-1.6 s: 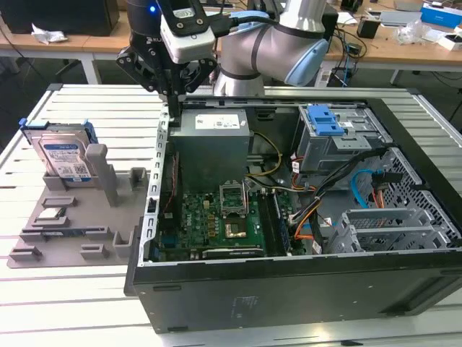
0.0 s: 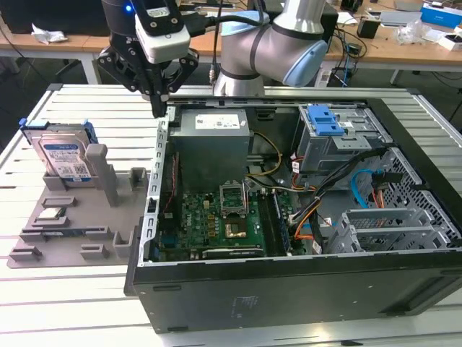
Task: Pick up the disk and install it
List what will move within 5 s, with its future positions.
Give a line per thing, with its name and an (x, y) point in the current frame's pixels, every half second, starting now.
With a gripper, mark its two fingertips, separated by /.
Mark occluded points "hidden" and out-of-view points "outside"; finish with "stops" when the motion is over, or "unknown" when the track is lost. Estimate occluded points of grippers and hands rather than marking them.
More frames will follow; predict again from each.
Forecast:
gripper: (164, 115)/(163, 115) (158, 115)/(158, 115) (151, 115)/(151, 115) (145, 115)/(145, 115) (137, 115)/(137, 115) (133, 115)/(133, 115) (130, 115)/(129, 115) (127, 115)/(127, 115) (122, 115)/(121, 115) (115, 115)/(115, 115) (108, 115)/(108, 115)

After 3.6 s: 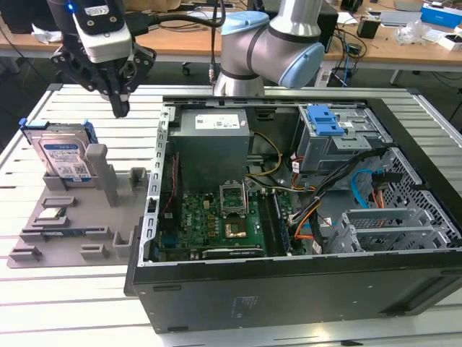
gripper: (126, 115)/(126, 115) (121, 115)/(120, 115) (114, 115)/(113, 115) (107, 115)/(107, 115) (100, 115)/(100, 115) (92, 115)/(91, 115) (83, 115)/(82, 115) (70, 115)/(69, 115) (59, 115)/(59, 115) (52, 115)/(51, 115) (42, 115)/(42, 115)

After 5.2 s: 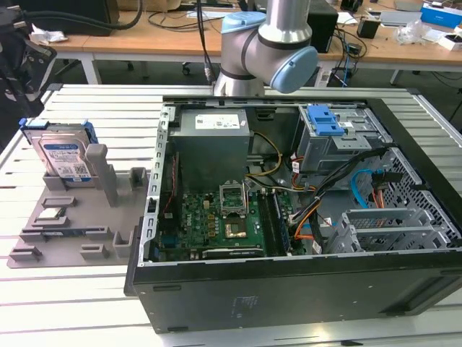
gripper: (39, 115)/(38, 115) (28, 115)/(28, 115) (14, 115)/(14, 115) (7, 115)/(7, 115) stops

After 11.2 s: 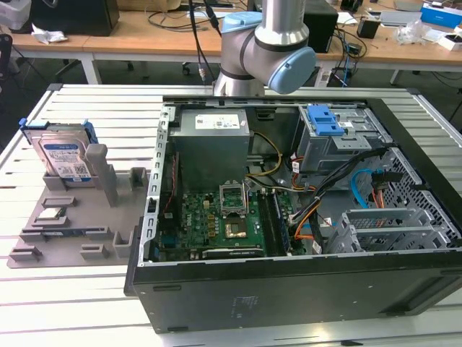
gripper: outside outside outside outside outside outside outside (3, 109)/outside (6, 104)/outside (6, 104)/outside (8, 100)/outside

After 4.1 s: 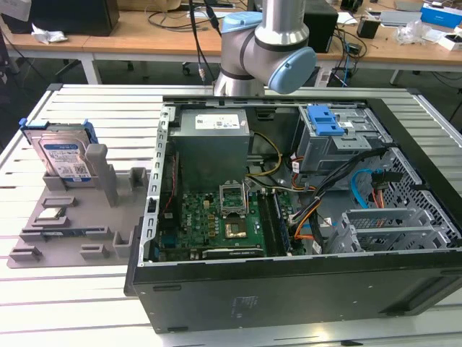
gripper: (6, 104)/outside (6, 104)/outside (9, 99)/outside (14, 93)/outside (18, 90)/outside (22, 89)/(4, 108) (25, 90)/(7, 109) (27, 92)/(9, 111) (28, 94)/(11, 113) stops

